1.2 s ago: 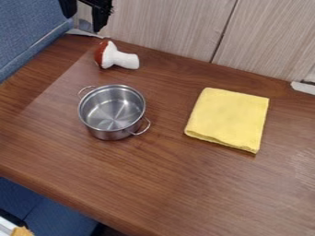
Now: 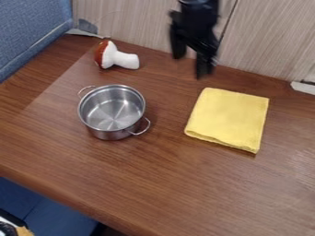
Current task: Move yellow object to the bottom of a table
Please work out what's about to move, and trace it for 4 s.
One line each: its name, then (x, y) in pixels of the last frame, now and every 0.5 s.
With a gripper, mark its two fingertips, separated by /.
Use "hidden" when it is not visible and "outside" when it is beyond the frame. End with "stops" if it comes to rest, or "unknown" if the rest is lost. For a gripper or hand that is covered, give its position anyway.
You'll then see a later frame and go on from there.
yellow cloth: (229, 119) (229, 119) (229, 119) (229, 119) (218, 129) (192, 151) (165, 174) stops
black robot gripper: (178, 57)/(201, 77) (215, 81)/(234, 105) (225, 97)/(242, 122) (226, 103)/(241, 129) (216, 115)/(229, 143) (189, 136)/(199, 169) (161, 156)/(169, 195) (161, 150)/(168, 188) (169, 109)/(181, 145)

